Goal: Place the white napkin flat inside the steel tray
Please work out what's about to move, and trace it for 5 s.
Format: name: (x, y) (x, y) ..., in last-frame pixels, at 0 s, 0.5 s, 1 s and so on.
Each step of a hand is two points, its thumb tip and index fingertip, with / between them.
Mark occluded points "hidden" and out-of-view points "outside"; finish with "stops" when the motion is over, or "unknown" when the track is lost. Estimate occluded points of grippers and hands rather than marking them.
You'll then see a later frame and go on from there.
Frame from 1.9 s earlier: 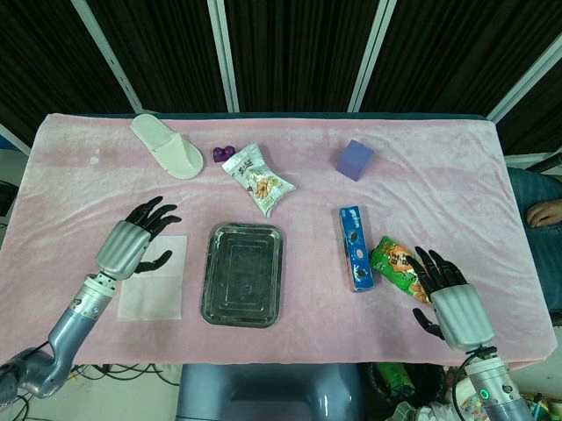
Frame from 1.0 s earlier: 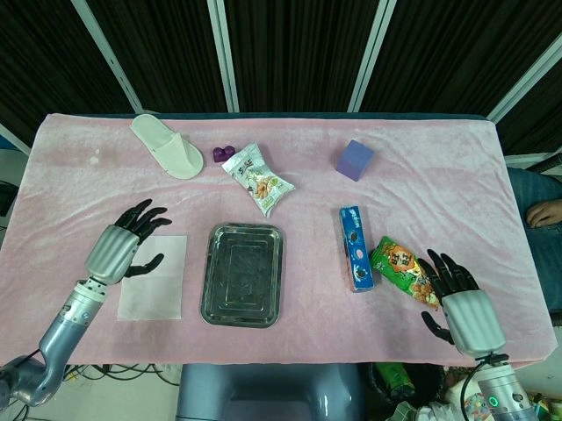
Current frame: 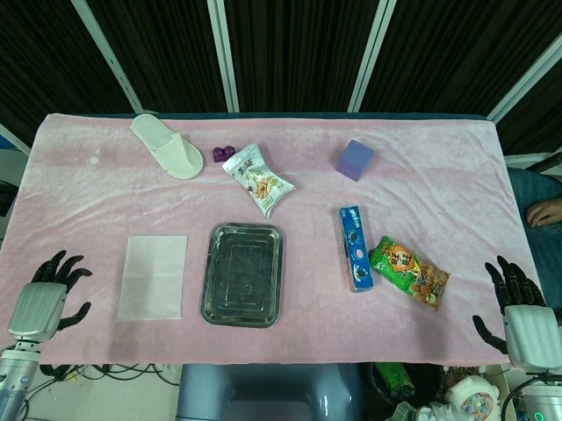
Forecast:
white napkin: (154, 277) (154, 277) (154, 277) (154, 277) (154, 276) (154, 276) (154, 277) (150, 257) (161, 214) (192, 203) (213, 244)
left robot hand: (90, 303)/(91, 274) (106, 327)/(110, 303) (115, 328)/(120, 309) (118, 319)/(122, 305) (121, 318)/(126, 306) (125, 316)/(129, 307) (121, 307)/(123, 301) (113, 252)/(114, 249) (131, 190)/(133, 186) (158, 194)/(161, 191) (175, 254)/(179, 251)
right robot hand: (474, 316)/(486, 263) (473, 317)/(486, 265) (472, 320)/(482, 267) (469, 322)/(478, 269) (468, 322)/(476, 269) (467, 323)/(475, 270) (466, 323)/(473, 271) stops

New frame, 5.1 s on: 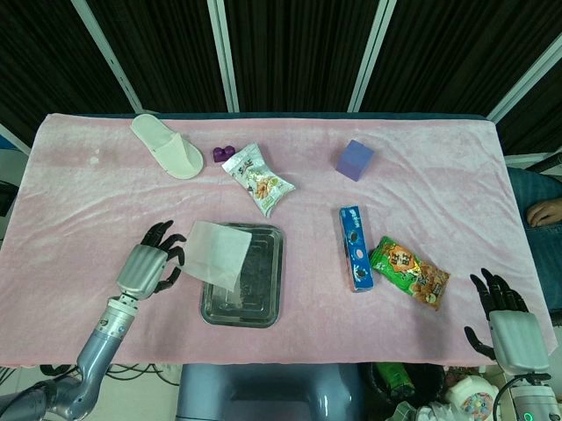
white napkin: (216, 254) (229, 260) (242, 264) (246, 265) (249, 267) (249, 273) (246, 269) stops
left robot hand: (178, 268)/(182, 265) (192, 283)/(197, 276) (207, 295)/(212, 285) (214, 299)/(220, 288) (220, 303)/(225, 292) (218, 306)/(223, 297) (218, 306)/(222, 297) (218, 307)/(223, 298) (218, 306)/(222, 298) (216, 305)/(221, 296) (214, 308)/(225, 290)

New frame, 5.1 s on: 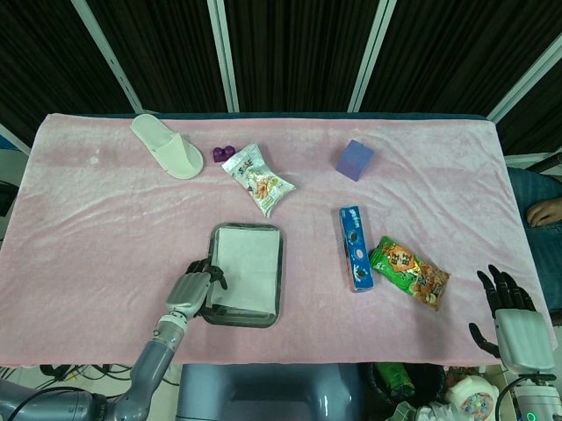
left robot hand: (213, 309)/(226, 289) (212, 310)/(227, 287) (210, 312)/(225, 289) (210, 313)/(222, 291) (216, 313)/(228, 289) (221, 312)/(230, 288) (220, 312)/(229, 286) (224, 302)/(239, 271) (235, 297)/(254, 265) (237, 299)/(258, 268) (236, 296)/(253, 264)

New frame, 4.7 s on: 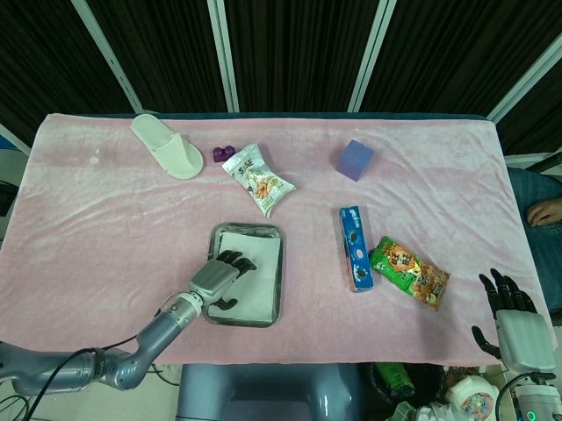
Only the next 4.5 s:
left robot hand: (236, 300)/(256, 268) (236, 294)/(251, 261) (241, 301)/(260, 268) (241, 299)/(260, 268) (238, 299)/(258, 267) (237, 298)/(258, 266) (237, 296)/(257, 264) (213, 283)/(231, 249) (139, 278)/(144, 238) (79, 295)/(71, 250)

